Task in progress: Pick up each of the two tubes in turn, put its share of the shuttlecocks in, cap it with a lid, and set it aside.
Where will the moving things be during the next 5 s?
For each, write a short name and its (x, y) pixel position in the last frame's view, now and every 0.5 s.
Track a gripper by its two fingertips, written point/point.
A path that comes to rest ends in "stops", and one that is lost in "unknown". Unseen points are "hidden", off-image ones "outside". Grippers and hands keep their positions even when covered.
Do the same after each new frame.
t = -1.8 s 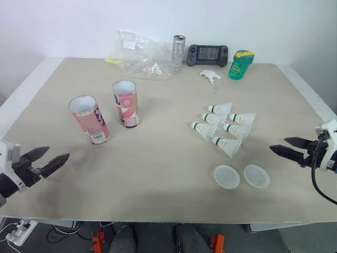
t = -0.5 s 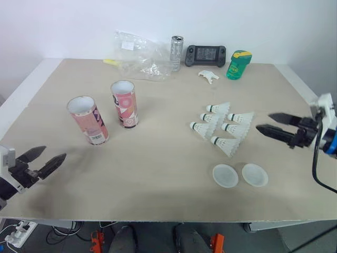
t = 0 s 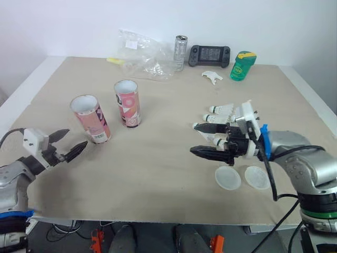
pink tube with barcode label: (91, 120) (93, 115) (97, 121) (101, 127) (114, 143) (124, 153) stops
pink tube with circle pattern: (128, 104) (129, 104) (130, 104) (132, 103) stops
white shuttlecock: (229, 147) (230, 147) (231, 147) (232, 147) (233, 148) (234, 148) (235, 148) (240, 141) (200, 134) (160, 138) (138, 146)
white shuttlecock: (239, 132) (240, 132) (241, 133) stops
left gripper: (69, 130)/(88, 141) (93, 119)/(107, 130) (99, 125)/(110, 136) (105, 131)/(114, 142) (115, 145)/(117, 159) (120, 154)/(119, 169) (121, 155)/(120, 169) stops
right gripper: (193, 128)/(190, 150) (186, 131)/(181, 153) (197, 130)/(191, 152) (208, 129)/(200, 152) (228, 142)/(217, 161) (240, 152)/(227, 165) (239, 151)/(227, 158) (241, 146)/(234, 148) (205, 140)/(202, 143) (184, 131)/(180, 142) (190, 119)/(187, 140)

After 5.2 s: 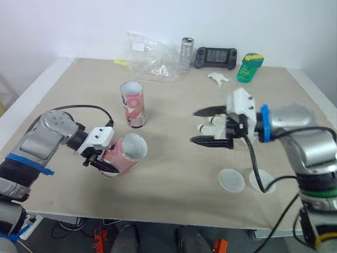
white shuttlecock: (211, 131) (209, 131) (209, 131) (187, 132) (154, 133) (145, 137) (141, 142) (136, 146) (133, 150) stops
white shuttlecock: (243, 134) (242, 134) (243, 134) (243, 134) (244, 134) (244, 135) (245, 135) (245, 135) (239, 135) (212, 134) (185, 134)
right gripper: (193, 114)/(190, 140) (210, 130)/(200, 146) (210, 136)/(201, 142) (188, 137)/(183, 140) (160, 138)/(157, 142) (176, 137)/(171, 142) (204, 137)/(195, 143) (231, 136)/(219, 144) (248, 136)/(233, 145) (221, 137)/(211, 144) (195, 138)/(189, 143)

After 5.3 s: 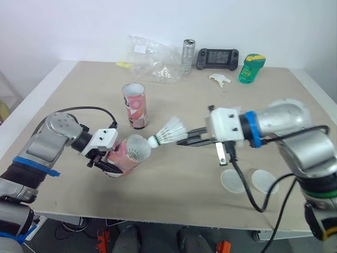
pink tube with barcode label: (127, 155) (127, 156) (126, 156) (125, 157) (121, 157) (122, 156) (129, 152) (152, 150) (173, 148) stops
white shuttlecock: (131, 153) (130, 153) (130, 154) (129, 154) (120, 159) (118, 161) (125, 158) (150, 156) (172, 155) stops
white shuttlecock: (136, 149) (135, 150) (134, 150) (132, 151) (124, 154) (123, 155) (130, 152) (152, 149) (173, 148) stops
white shuttlecock: (168, 133) (154, 140) (140, 146) (136, 147) (129, 149) (128, 149) (135, 146) (155, 142) (174, 140) (175, 141) (175, 142)
left gripper: (124, 158)/(123, 172) (123, 158)/(123, 173) (123, 158)/(122, 173) (123, 158)/(122, 173) (120, 158)/(120, 173) (121, 157)/(121, 172) (128, 155)/(128, 170) (154, 153)/(156, 167) (178, 152)/(181, 164) (179, 153)/(181, 165) (178, 155)/(180, 168)
right gripper: (179, 138)/(176, 143) (165, 128)/(166, 140) (151, 117)/(155, 138) (141, 139)/(143, 146) (124, 150)/(126, 153) (121, 147)/(123, 150) (152, 132)/(154, 135) (202, 138)/(205, 148) (234, 154)/(239, 172) (230, 160)/(235, 177) (227, 166)/(231, 181)

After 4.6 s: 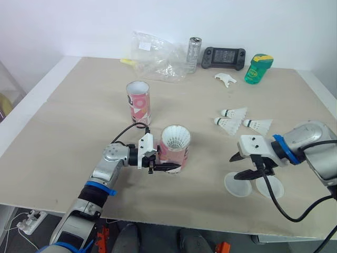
round white plastic lid: (238, 184) (236, 183) (217, 163) (188, 138) (174, 130) (176, 135) (177, 140) (174, 139) (172, 139) stops
left gripper: (179, 153)/(181, 166) (177, 155)/(180, 168) (177, 156)/(179, 169) (177, 156)/(179, 169) (177, 156)/(179, 169) (177, 157)/(179, 170) (177, 157)/(179, 170) (175, 157)/(176, 170) stops
right gripper: (229, 161)/(234, 178) (227, 167)/(231, 182) (211, 148)/(211, 155) (182, 123)/(181, 128) (167, 115)/(168, 120) (169, 120)/(170, 125) (171, 125)/(172, 130) (165, 119)/(172, 135) (175, 108)/(180, 124) (172, 122)/(175, 133) (168, 137)/(170, 142)

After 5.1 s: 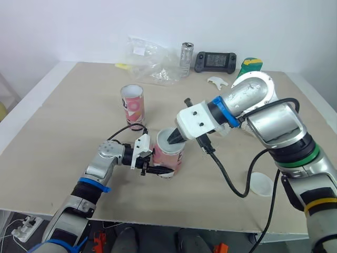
pink tube with barcode label: (169, 153) (170, 154) (170, 155) (171, 156) (170, 156) (171, 155) (171, 155) (176, 148) (244, 109) (306, 105) (320, 122)
white shuttlecock: (168, 160) (168, 161) (169, 162) (170, 163) (169, 163) (170, 162) (170, 162) (174, 155) (239, 117) (299, 112) (313, 129)
white shuttlecock: (169, 152) (170, 153) (170, 154) (171, 155) (170, 155) (171, 155) (171, 155) (176, 147) (244, 109) (307, 105) (321, 122)
white shuttlecock: (170, 145) (171, 146) (171, 147) (172, 148) (171, 148) (172, 148) (172, 148) (177, 139) (250, 99) (315, 96) (328, 115)
round white plastic lid: (171, 140) (171, 141) (172, 143) (173, 144) (171, 143) (172, 143) (172, 143) (177, 132) (255, 89) (323, 84) (336, 104)
left gripper: (173, 158)/(174, 171) (174, 158)/(175, 174) (175, 158)/(175, 178) (176, 158)/(176, 181) (152, 157)/(151, 183) (143, 150)/(144, 178) (138, 146)/(141, 174) (144, 140)/(146, 169) (156, 130)/(160, 157) (164, 125)/(168, 151) (163, 126)/(168, 151)
right gripper: (167, 140)/(169, 143) (178, 136)/(179, 147) (189, 131)/(189, 150) (200, 127)/(199, 154) (202, 148)/(199, 172) (184, 153)/(177, 177) (175, 154)/(165, 177) (179, 152)/(169, 168) (239, 118)/(227, 129) (298, 111)/(284, 119) (311, 127)/(292, 137)

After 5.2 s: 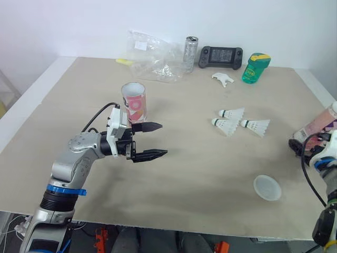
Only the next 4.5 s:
pink tube with barcode label: (321, 125) (321, 126) (314, 122) (321, 127) (321, 127) stops
pink tube with circle pattern: (135, 106) (136, 106) (132, 106) (138, 105) (139, 105) (140, 104) (142, 108) (139, 122) (132, 143) (129, 148)
white shuttlecock: (314, 131) (313, 132) (308, 128) (314, 133) (313, 133) stops
white shuttlecock: (322, 125) (321, 125) (314, 121) (322, 126) (321, 126) stops
white shuttlecock: (330, 119) (329, 119) (322, 115) (330, 120) (329, 120) stops
left gripper: (163, 126)/(168, 151) (162, 126)/(168, 152) (132, 135)/(145, 150) (118, 129)/(133, 140) (127, 121)/(143, 130) (136, 114)/(152, 120) (140, 116)/(153, 124) (138, 129)/(143, 141) (129, 149)/(126, 164) (124, 153)/(121, 168)
right gripper: (311, 130)/(289, 142) (310, 153)/(289, 150) (262, 131)/(245, 142) (205, 130)/(192, 146) (205, 131)/(192, 148) (206, 132)/(191, 149) (220, 129)/(203, 145) (235, 128)/(216, 140) (237, 129)/(218, 136) (229, 129)/(212, 134)

